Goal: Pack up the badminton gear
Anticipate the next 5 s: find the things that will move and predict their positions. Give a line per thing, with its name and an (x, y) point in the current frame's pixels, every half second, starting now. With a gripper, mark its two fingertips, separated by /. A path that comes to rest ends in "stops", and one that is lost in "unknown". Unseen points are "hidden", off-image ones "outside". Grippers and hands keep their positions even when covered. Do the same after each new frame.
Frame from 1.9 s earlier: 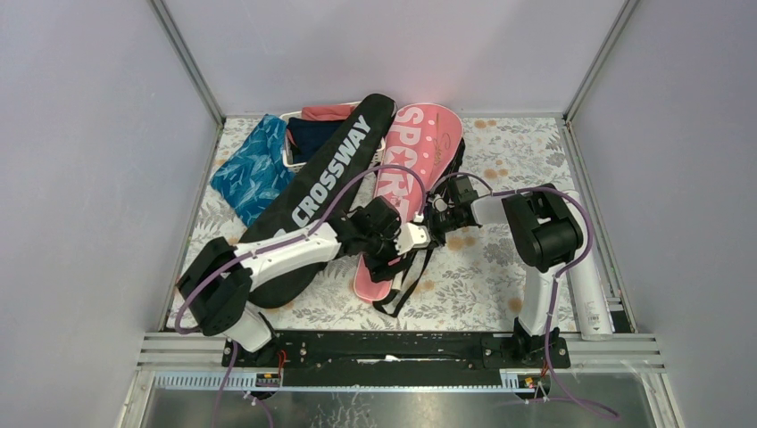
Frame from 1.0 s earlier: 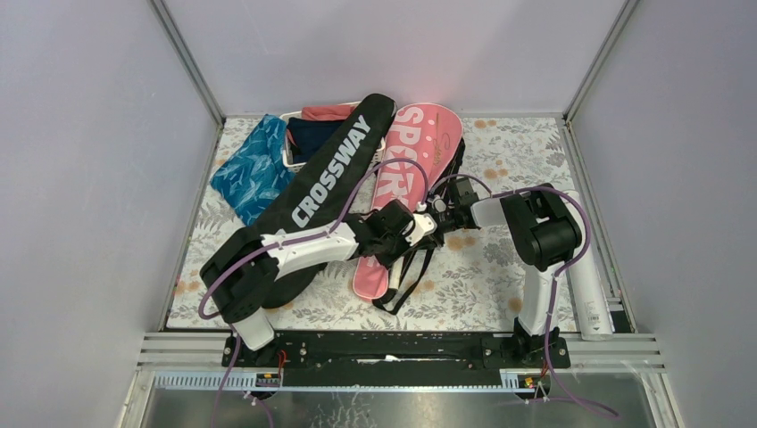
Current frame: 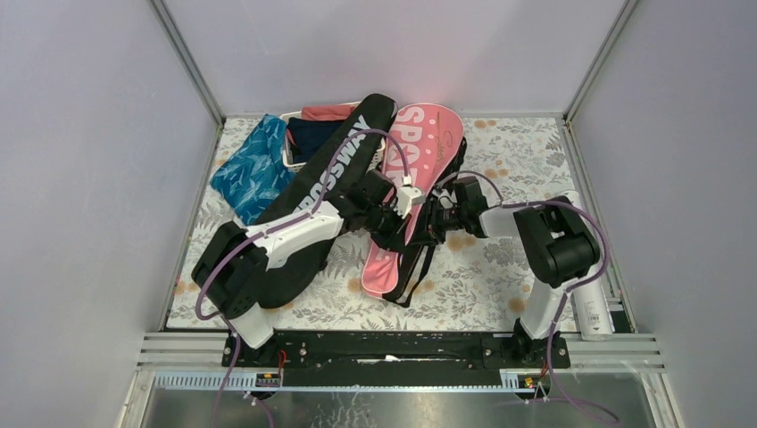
pink racket bag: (415, 183) (419, 184) (420, 184) (419, 184) (418, 184) (418, 186) (428, 196) (433, 209) (433, 213) (423, 218) (403, 224)
robot's left gripper: (406, 252)/(406, 252) (411, 233)/(411, 233) (409, 234)/(409, 234) (405, 240)/(405, 240) (405, 241)/(405, 241) (402, 243)/(402, 243) (399, 241)/(403, 247) (399, 211)/(415, 234) (429, 217)/(449, 243) (430, 214)/(438, 225) (419, 208)/(419, 208)
robot's right gripper: (402, 235)/(405, 239) (417, 209)/(432, 213) (443, 203)/(460, 207) (441, 184)/(458, 188) (439, 177)/(448, 179) (447, 175)/(447, 175) (463, 159)/(463, 159) (465, 176)/(465, 176) (461, 182)/(461, 182) (458, 183)/(458, 183) (457, 171)/(480, 176)

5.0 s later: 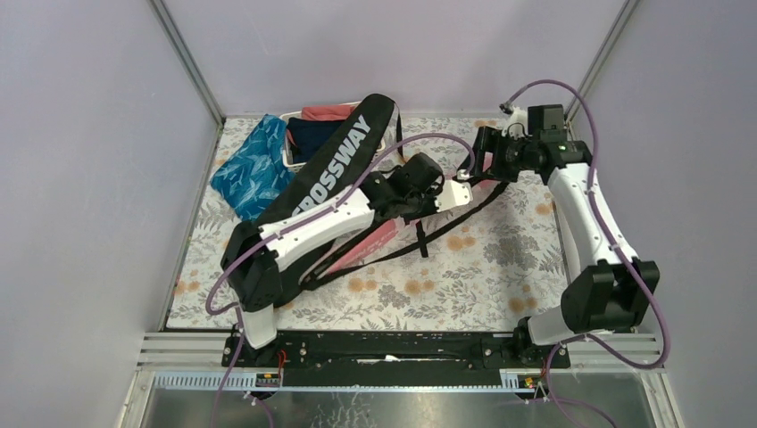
pink racket bag: (402, 225) (372, 216) (339, 217) (331, 217) (339, 205) (345, 194) (342, 185) stops
robot's left gripper: (419, 207)/(419, 207) (375, 192)/(375, 192) (347, 207)/(347, 207) (348, 213)/(348, 213) (359, 197)/(360, 213) (396, 181)/(400, 208) (436, 227)/(437, 246) (426, 231)/(427, 254) (422, 216)/(422, 241) (427, 225)/(428, 227) (436, 233)/(436, 233)
robot's right gripper: (458, 171)/(481, 175) (477, 192)/(500, 171) (484, 223)/(498, 192) (472, 234)/(476, 210) (470, 221)/(471, 217) (465, 221)/(466, 216) (461, 220)/(463, 216) (461, 221)/(463, 217) (461, 222)/(463, 217) (460, 223)/(461, 219) (454, 225)/(455, 221)

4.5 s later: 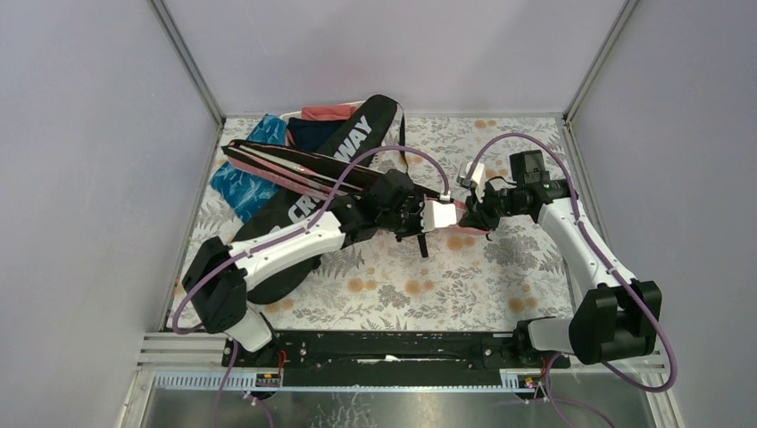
pink racket bag: (342, 183) (343, 181) (343, 181) (343, 181) (344, 181) (345, 181) (343, 184) (342, 194) (341, 202) stops
robot's left gripper: (428, 226)/(428, 227) (436, 233)/(436, 233) (425, 215)/(426, 237) (422, 207)/(426, 230) (431, 217)/(431, 221) (440, 226)/(440, 226) (442, 233)/(442, 233) (440, 238)/(440, 238) (440, 238)/(440, 238) (440, 237)/(441, 243) (421, 212)/(422, 231)
robot's right gripper: (459, 223)/(460, 219) (454, 224)/(455, 221) (454, 224)/(455, 220) (454, 224)/(455, 220) (454, 224)/(455, 220) (453, 226)/(454, 222) (448, 235)/(451, 225) (444, 239)/(449, 226) (440, 236)/(445, 224) (442, 228)/(442, 228) (442, 229)/(442, 229)

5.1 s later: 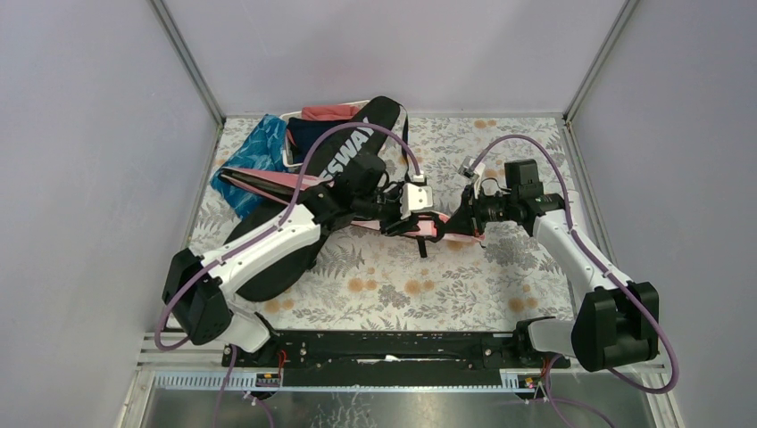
robot's left gripper: (421, 216)/(422, 230) (428, 222)/(429, 230) (435, 226)/(436, 233) (437, 227)/(437, 229) (439, 228)/(440, 232) (438, 226)/(438, 226) (435, 224)/(435, 224) (427, 218)/(428, 220) (435, 224)/(439, 231) (443, 222)/(447, 225) (445, 222)/(446, 222)

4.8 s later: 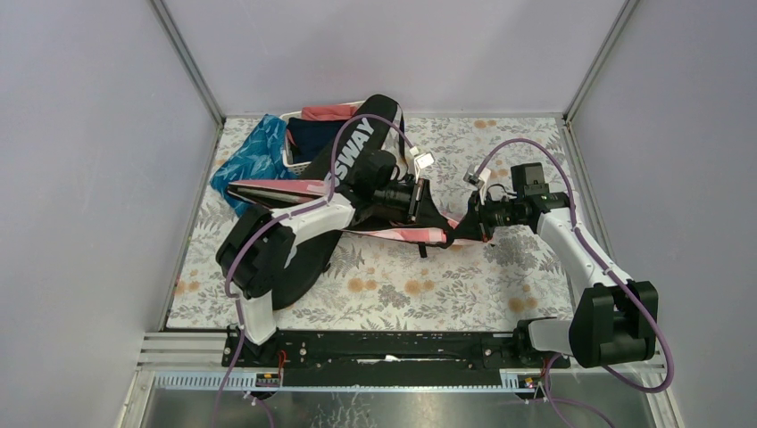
robot's left gripper: (445, 223)/(447, 223) (435, 219)/(435, 219) (427, 216)/(430, 217) (438, 230)/(440, 236) (439, 235)/(442, 238) (442, 229)/(446, 232) (440, 223)/(447, 226) (443, 223)/(448, 225) (449, 226)/(450, 226) (446, 226)/(446, 226) (439, 224)/(439, 224)

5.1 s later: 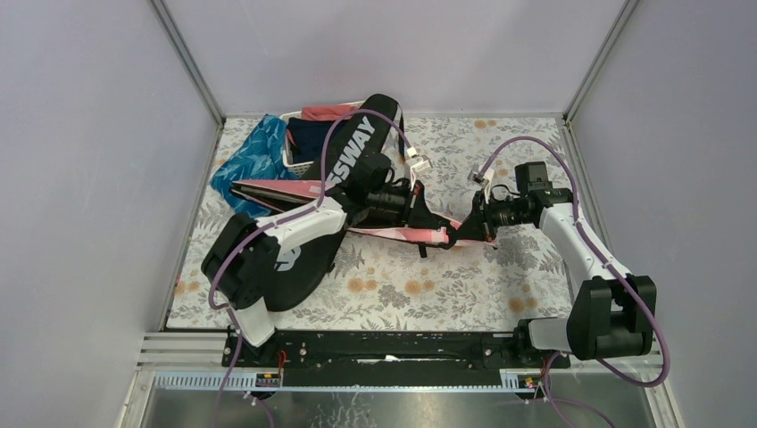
robot's left gripper: (438, 224)/(438, 224) (440, 226)/(443, 228) (443, 225)/(447, 228) (443, 226)/(450, 228) (445, 227)/(451, 229) (448, 229)/(450, 229) (447, 229)/(447, 229) (439, 226)/(439, 226) (418, 218)/(418, 218) (375, 213)/(375, 213) (298, 204)/(298, 204)
robot's right gripper: (454, 235)/(454, 235) (454, 235)/(454, 235) (455, 234)/(455, 234) (455, 234)/(455, 234) (456, 235)/(456, 235) (457, 235)/(457, 235) (458, 236)/(458, 236) (456, 234)/(456, 234) (457, 231)/(457, 231) (463, 231)/(463, 231) (476, 229)/(476, 229)

